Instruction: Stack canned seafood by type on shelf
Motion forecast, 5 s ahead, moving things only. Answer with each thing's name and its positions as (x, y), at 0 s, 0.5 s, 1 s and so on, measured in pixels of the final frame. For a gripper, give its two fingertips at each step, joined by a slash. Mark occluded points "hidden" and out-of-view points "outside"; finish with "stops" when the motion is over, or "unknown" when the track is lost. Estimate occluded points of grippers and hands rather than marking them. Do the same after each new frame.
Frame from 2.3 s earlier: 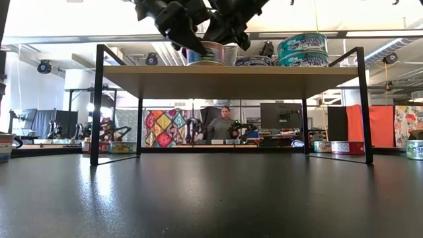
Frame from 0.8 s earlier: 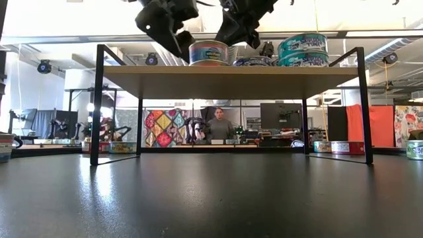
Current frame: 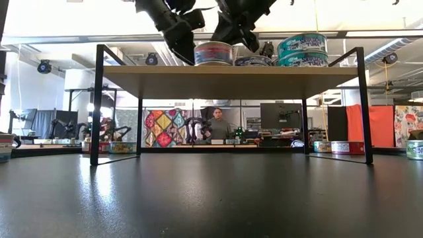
left gripper: (194, 65)/(197, 61) (190, 59)/(192, 49) (189, 62)/(189, 60) (189, 64)/(186, 65) (189, 64)/(187, 65) (188, 65)/(188, 62) (179, 65)/(181, 59) (182, 67)/(185, 64) (183, 66)/(186, 62) (179, 57)/(182, 49) (174, 46)/(177, 35)
right gripper: (208, 46)/(215, 50) (208, 44)/(215, 47) (219, 38)/(224, 41) (226, 44)/(231, 46) (229, 51)/(233, 54) (229, 53)/(232, 56) (229, 52)/(233, 55) (230, 53)/(235, 56) (229, 58)/(234, 60) (222, 55)/(228, 57) (214, 49)/(221, 52)

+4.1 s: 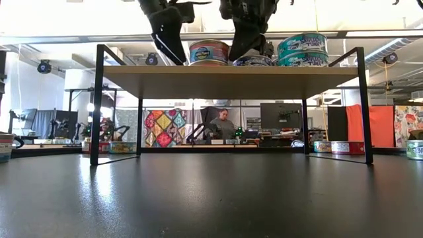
left gripper: (183, 65)/(186, 61) (178, 55)/(181, 47) (173, 44)/(176, 32) (169, 34)/(172, 18) (169, 32)/(172, 16) (170, 30)/(172, 14) outside outside outside outside outside
right gripper: (229, 59)/(233, 61) (221, 54)/(226, 56) (213, 48)/(219, 51) (205, 43)/(212, 46) (209, 46)/(216, 49) (212, 48)/(220, 52) outside outside outside outside outside

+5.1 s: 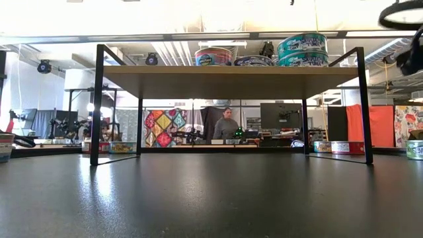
green albacore tuna can: (419, 150) (419, 150) (419, 150) (420, 151) (421, 153) hidden hidden hidden (422, 160) (421, 161) (413, 163)
left gripper: outside outside outside outside outside outside outside (63, 9)/(73, 1) (58, 38)/(46, 6) (71, 92)/(54, 28) (100, 118)/(112, 90)

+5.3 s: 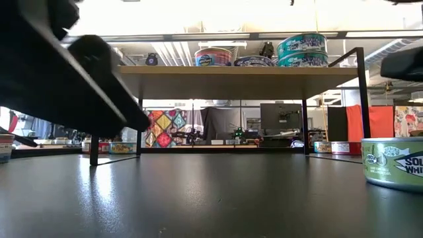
green albacore tuna can: (408, 165) (391, 166) (387, 166) (384, 167) (379, 167) hidden hidden hidden hidden hidden hidden
left gripper: (118, 134)/(147, 127) (194, 128)/(208, 125) (225, 134)/(236, 130) (303, 161)/(293, 147) (395, 193)/(360, 167) outside outside outside outside outside outside

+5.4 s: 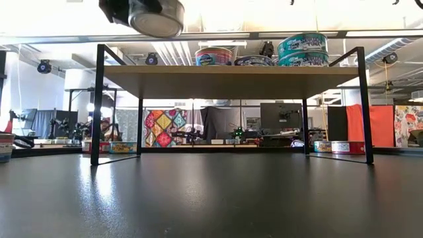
green albacore tuna can: (157, 16) (157, 44) (153, 54) (166, 57) (162, 57) (161, 58) (162, 58) (161, 58) (163, 57) (172, 56) (183, 57)
left gripper: (161, 9)/(135, 22) (161, 42)/(136, 46) (155, 56)/(133, 56) (168, 64)/(145, 61) (163, 66)/(142, 63) (162, 66)/(140, 63) (163, 65)/(141, 64) (164, 65)/(140, 65) (167, 65)/(142, 67) (176, 64)/(152, 66) (190, 68)/(163, 69)
right gripper: outside (161, 1)/(166, 5) (155, 24)/(162, 28) (153, 43)/(161, 47) (159, 48)/(166, 52) (161, 50)/(169, 54) (164, 48)/(171, 52) (172, 52)/(180, 56) (173, 49)/(180, 53) (169, 46)/(176, 50) (167, 45)/(174, 49)

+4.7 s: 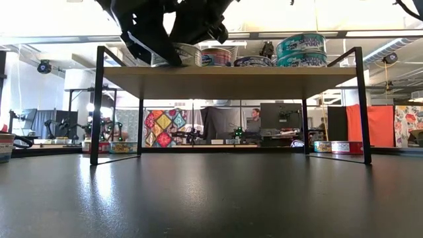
green albacore tuna can: (176, 56) (184, 56) (185, 52) (188, 50) (189, 52) (189, 57) (191, 59) stops
left gripper: (180, 64)/(156, 66) (191, 66)/(164, 67) (193, 60)/(166, 65) (197, 57)/(167, 65) (198, 60)/(168, 68) (195, 66)/(168, 70) (189, 69)/(166, 70) (178, 49)/(159, 45) (165, 22)/(151, 14) (161, 24)/(165, 8) outside
right gripper: (167, 45)/(174, 49) (168, 42)/(176, 46) (172, 37)/(180, 41) (177, 37)/(185, 42) (181, 44)/(189, 49) (183, 52)/(191, 56) (184, 54)/(192, 58) (184, 55)/(192, 58) (184, 55)/(192, 58) (171, 19)/(176, 22) (133, 11)/(137, 13)

